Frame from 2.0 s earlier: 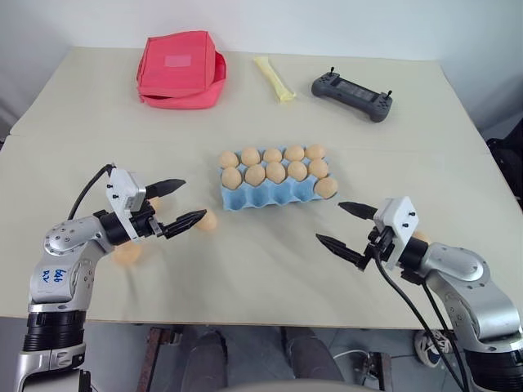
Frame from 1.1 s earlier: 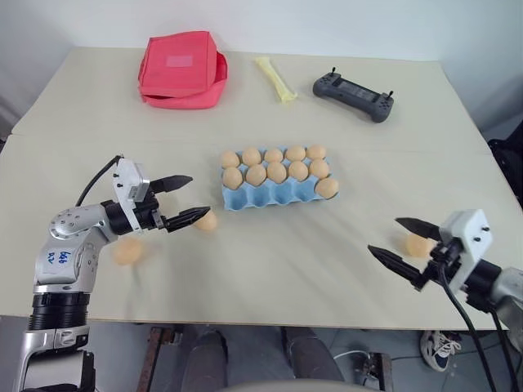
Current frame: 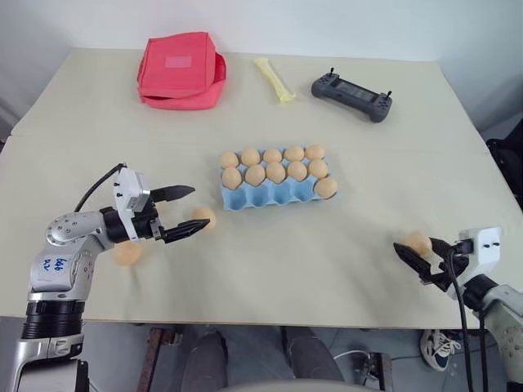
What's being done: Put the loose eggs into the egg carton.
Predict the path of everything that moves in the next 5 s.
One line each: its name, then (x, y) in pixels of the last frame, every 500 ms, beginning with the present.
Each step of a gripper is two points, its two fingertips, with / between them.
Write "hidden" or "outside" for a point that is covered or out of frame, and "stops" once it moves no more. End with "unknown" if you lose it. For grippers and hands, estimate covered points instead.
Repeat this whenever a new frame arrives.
brown egg: (418, 243) (411, 222) (314, 171) (302, 180) (298, 187) (295, 187) (294, 188) (293, 188) (297, 188) (300, 188) (303, 188)
brown egg: (127, 252) (124, 254) (123, 256) (122, 256) (120, 257) (119, 258) (117, 259) (121, 258) (145, 210) (195, 183) (238, 187)
brown egg: (204, 220) (201, 220) (200, 220) (199, 220) (197, 220) (195, 221) (193, 221) (193, 221) (196, 221) (199, 219) (202, 218)
left gripper: (195, 189)/(211, 220) (195, 188)/(211, 218) (193, 187)/(211, 217) (166, 187)/(190, 213) (132, 187)/(166, 207) (97, 231)/(137, 241) (109, 241)/(145, 251) (127, 242)/(148, 249) (159, 194)/(173, 204) (206, 159)/(219, 175) (242, 149)/(257, 171)
right gripper: (426, 238)/(393, 243) (418, 213)/(390, 217) (320, 160)/(296, 171) (310, 170)/(293, 191) (308, 178)/(298, 211) (304, 182)/(301, 217) (299, 188)/(297, 223) (304, 185)/(299, 220) (310, 182)/(301, 216) (317, 181)/(307, 215) (326, 180)/(313, 215)

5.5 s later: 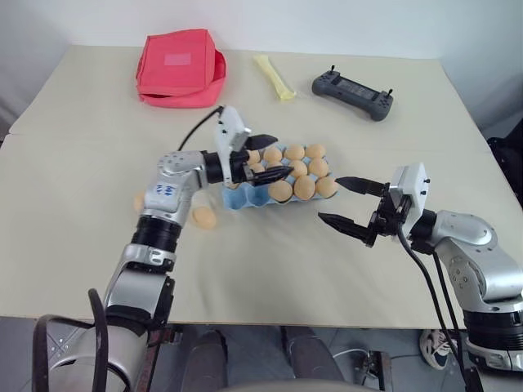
brown egg: (204, 217) (206, 217) (208, 216) (203, 218) (202, 211) (219, 183) (253, 186) stops
left gripper: (279, 139)/(294, 168) (164, 178)/(191, 201) (136, 216)/(165, 235) (198, 200)/(220, 221) (198, 199)/(218, 217) (217, 169)/(238, 192) (255, 164)/(272, 191) (179, 170)/(205, 192) (107, 208)/(142, 220) (132, 186)/(164, 198) (148, 194)/(170, 203)
right gripper: (334, 180)/(318, 214) (324, 178)/(312, 212) (318, 182)/(309, 216) (323, 186)/(311, 220) (328, 187)/(315, 221) (332, 187)/(318, 221) (337, 188)/(321, 221) (336, 183)/(323, 216) (329, 179)/(318, 213) (324, 182)/(314, 216) (330, 185)/(319, 220)

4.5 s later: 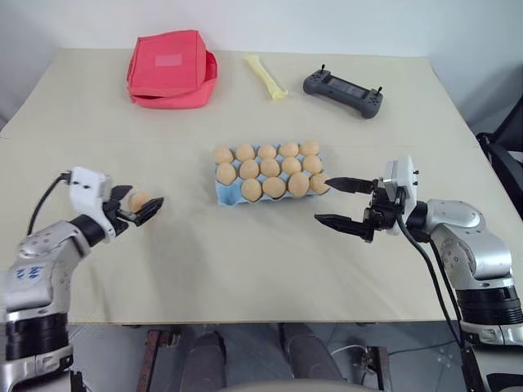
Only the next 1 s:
brown egg: (141, 203) (150, 204) (226, 171)
left gripper: (132, 186)/(164, 198) (148, 194)/(170, 203) (224, 160)/(244, 176)

